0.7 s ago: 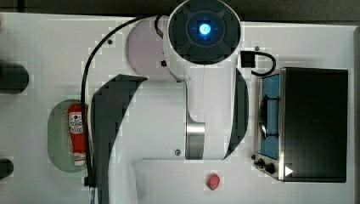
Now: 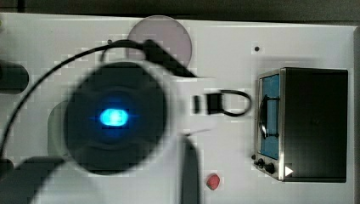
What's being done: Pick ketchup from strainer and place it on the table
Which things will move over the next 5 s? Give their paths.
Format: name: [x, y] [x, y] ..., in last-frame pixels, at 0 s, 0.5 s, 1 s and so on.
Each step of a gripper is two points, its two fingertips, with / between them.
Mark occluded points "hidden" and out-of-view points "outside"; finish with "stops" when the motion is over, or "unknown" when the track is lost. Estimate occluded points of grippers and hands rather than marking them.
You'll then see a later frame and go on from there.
red ketchup bottle: hidden [79, 133] [79, 133] [79, 133] [79, 133] [79, 133] [79, 133] [72, 134] [64, 128] [97, 101] [181, 84]
gripper: [178, 120]/[144, 92] [103, 122]/[68, 109] [60, 137]/[27, 134] [67, 134]/[38, 134] [86, 139]/[61, 138] [87, 131]/[62, 129] [87, 128]/[70, 126] [86, 130]/[69, 128] [57, 123]/[36, 117] [97, 93]/[74, 88] [206, 82]/[186, 73]

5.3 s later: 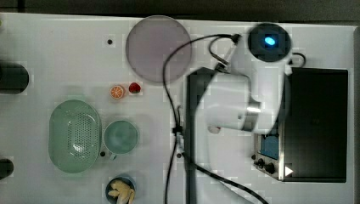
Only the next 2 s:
red ketchup bottle: [219, 90] hidden hidden hidden [183, 122]
gripper: [244, 91]/[225, 81] [226, 104]/[210, 95] [194, 120]/[178, 115] [199, 119]/[176, 111] [210, 99]/[185, 89]

